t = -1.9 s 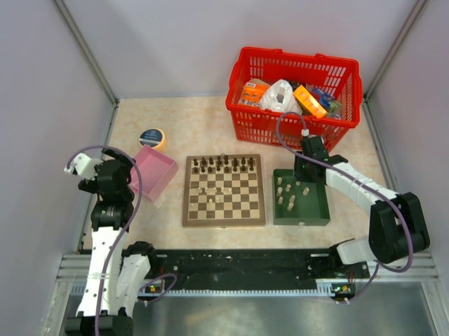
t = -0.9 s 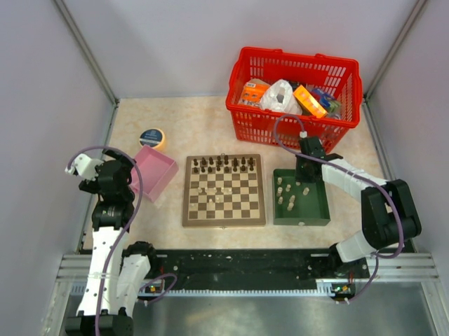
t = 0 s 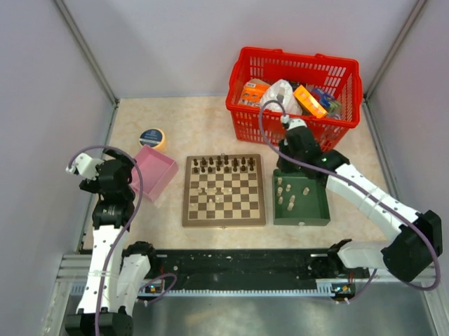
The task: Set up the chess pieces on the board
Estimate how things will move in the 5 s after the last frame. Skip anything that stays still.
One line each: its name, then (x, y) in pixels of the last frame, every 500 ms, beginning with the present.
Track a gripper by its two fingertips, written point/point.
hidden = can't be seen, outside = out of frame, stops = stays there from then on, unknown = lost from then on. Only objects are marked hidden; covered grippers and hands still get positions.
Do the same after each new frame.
robot's right gripper: (279, 164)/(282, 164) (219, 194)/(221, 193) (192, 203)/(194, 202) (191, 211)/(193, 210) (190, 213)/(192, 211) (191, 213)/(193, 211) (188, 214)/(193, 210) (192, 201)/(200, 195) (202, 194)/(209, 190) (206, 201)/(211, 198) (209, 204)/(213, 201)

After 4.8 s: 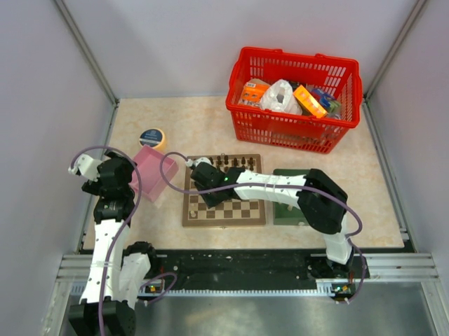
robot's right gripper: (208, 203)/(213, 200) (207, 202)/(212, 199) (207, 201)/(209, 200) (203, 203)/(204, 202) (201, 204)/(203, 202) (200, 205)/(203, 203) (201, 199)/(210, 192) (266, 172)/(278, 170) (293, 181)/(304, 183) (301, 182)/(313, 184) (301, 185)/(313, 187)

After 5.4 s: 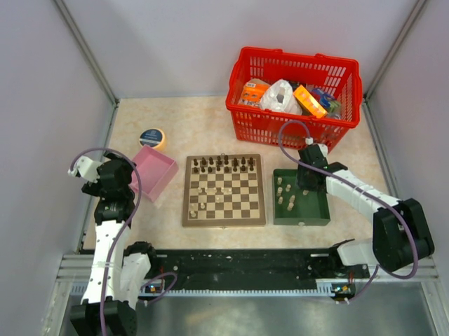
robot's right gripper: (301, 185)/(312, 187) (302, 188)/(310, 189) (302, 188)/(308, 189) (303, 190)/(307, 191) (304, 190)/(305, 190) (270, 174)/(271, 174) (217, 206)/(218, 206) (203, 212)/(204, 212) stops

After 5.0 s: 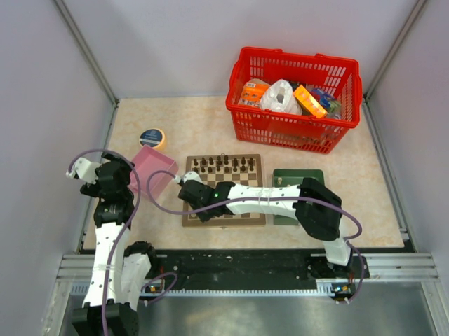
robot's right gripper: (202, 215)/(204, 213) (198, 211)/(206, 205) (197, 194)/(205, 190) (193, 193)/(199, 188) (199, 191)/(205, 187) (212, 197)/(218, 193) (215, 197)/(221, 194) (215, 198)/(218, 197) (214, 200)/(216, 199) (210, 202)/(212, 201) (208, 204)/(210, 203)

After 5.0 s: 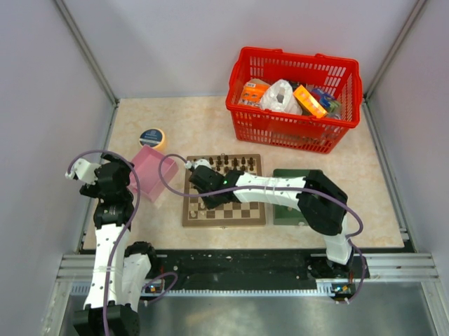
robot's right gripper: (208, 204)/(210, 203) (208, 204)/(210, 203) (209, 204)/(210, 203) (209, 206)/(213, 203) (222, 185)/(232, 180) (284, 178)/(295, 179) (288, 179)/(299, 180) (290, 191)/(299, 191) (290, 194)/(297, 194) (292, 197)/(296, 197) (292, 178)/(296, 178)

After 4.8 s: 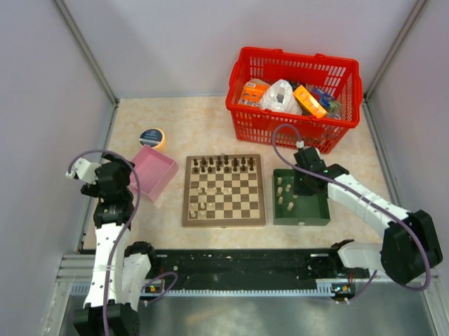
white chess bishop: (295, 195) hidden hidden hidden hidden hidden hidden (211, 213) stops
robot's right gripper: (296, 192)/(299, 192) (262, 185)/(265, 185) (215, 209)/(218, 208) (211, 210)/(213, 209) (208, 212)/(211, 210) (206, 213)/(212, 209) (196, 188)/(203, 184) (193, 192)/(198, 187) (193, 190)/(198, 186) stops

